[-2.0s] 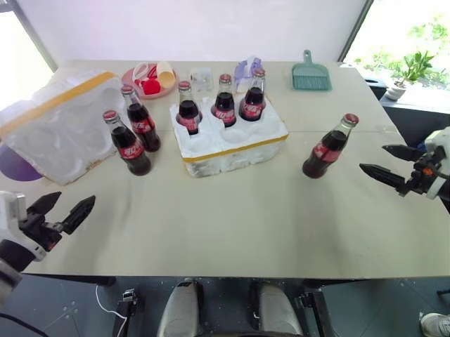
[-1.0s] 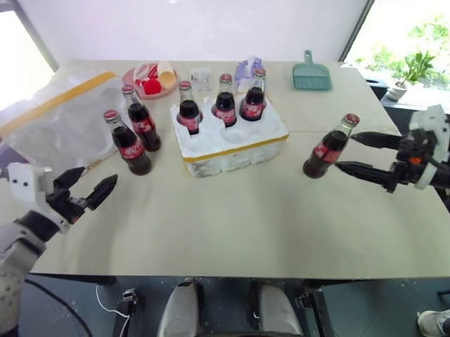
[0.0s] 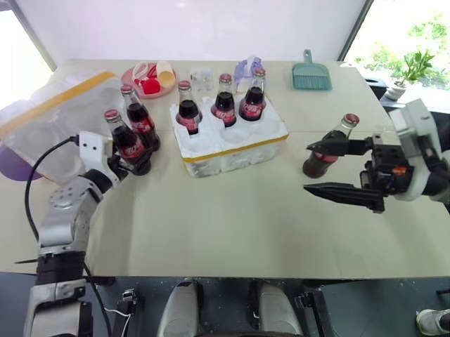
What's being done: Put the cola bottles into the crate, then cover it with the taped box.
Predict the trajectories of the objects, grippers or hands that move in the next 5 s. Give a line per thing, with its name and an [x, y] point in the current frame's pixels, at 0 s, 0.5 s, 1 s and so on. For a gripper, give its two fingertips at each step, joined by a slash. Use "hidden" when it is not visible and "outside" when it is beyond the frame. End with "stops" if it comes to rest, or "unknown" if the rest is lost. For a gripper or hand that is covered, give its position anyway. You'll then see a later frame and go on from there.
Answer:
glass cola bottle: [129, 145] [131, 161] [203, 90] [239, 103] [236, 124] stops
glass cola bottle: [142, 121] [142, 121] [142, 121] [142, 121] [142, 121] [142, 121] [143, 120] [145, 119] [118, 114] [184, 111] [198, 134]
left gripper: [125, 143]/[152, 149] [131, 156]/[152, 166] [206, 91]/[229, 103] [239, 103]/[259, 116] [231, 118]/[252, 134] [120, 131]/[152, 139] [125, 123]/[153, 127] [137, 117]/[162, 120] [118, 111]/[142, 119] [186, 108]/[205, 117] [197, 126]/[219, 142]
right gripper: [306, 147]/[303, 186] [302, 153]/[298, 190] [305, 154]/[297, 187] [309, 157]/[297, 188] [308, 145]/[295, 177] [304, 143]/[292, 174] [299, 144]/[288, 175] [295, 145]/[285, 176] [300, 147]/[289, 180] [300, 145]/[288, 178] [297, 148]/[284, 180]

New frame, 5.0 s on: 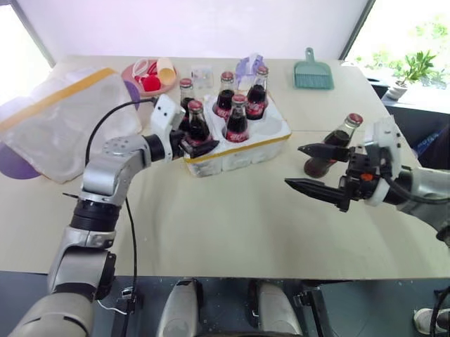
glass cola bottle: [329, 149] [329, 149] [329, 149] [329, 149] [330, 112] [295, 114] [260, 116] stops
left gripper: [197, 126]/[219, 142] [180, 117]/[204, 137] [202, 162]/[216, 194] [205, 160]/[219, 192] [201, 156]/[215, 186] [197, 153]/[212, 181] [193, 150]/[209, 177] [61, 160]/[84, 191] outside [14, 168]/[33, 180] [21, 157]/[35, 169]
right gripper: [297, 148]/[284, 180] [334, 148]/[309, 167] [350, 150]/[323, 157] [337, 140]/[309, 147] [335, 104]/[309, 110] [298, 105]/[275, 117] [262, 105]/[240, 124] [318, 90]/[311, 122] [304, 81]/[300, 113] [324, 77]/[316, 105] [329, 86]/[319, 114]

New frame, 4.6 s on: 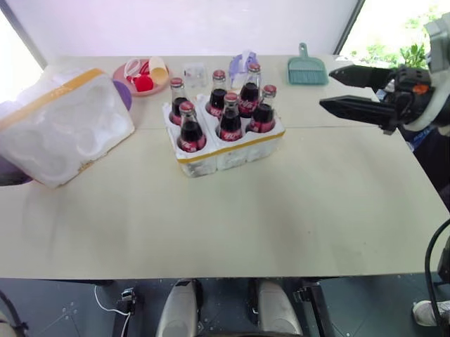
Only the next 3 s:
white foam box with yellow tape: [65, 126] [65, 117] [86, 98] [185, 47] [231, 77] [231, 100] [231, 100]
left gripper: [15, 167]/[33, 179] [23, 154]/[35, 166] [43, 131]/[51, 143] [116, 69]/[122, 79] [159, 77]/[162, 86] [166, 110]/[169, 118] [118, 126]/[141, 155]
right gripper: [328, 74]/[319, 102] [329, 89]/[319, 117] [330, 101]/[319, 130] [332, 107]/[317, 133] [332, 105]/[315, 128] [330, 105]/[314, 128] [338, 122]/[323, 144]

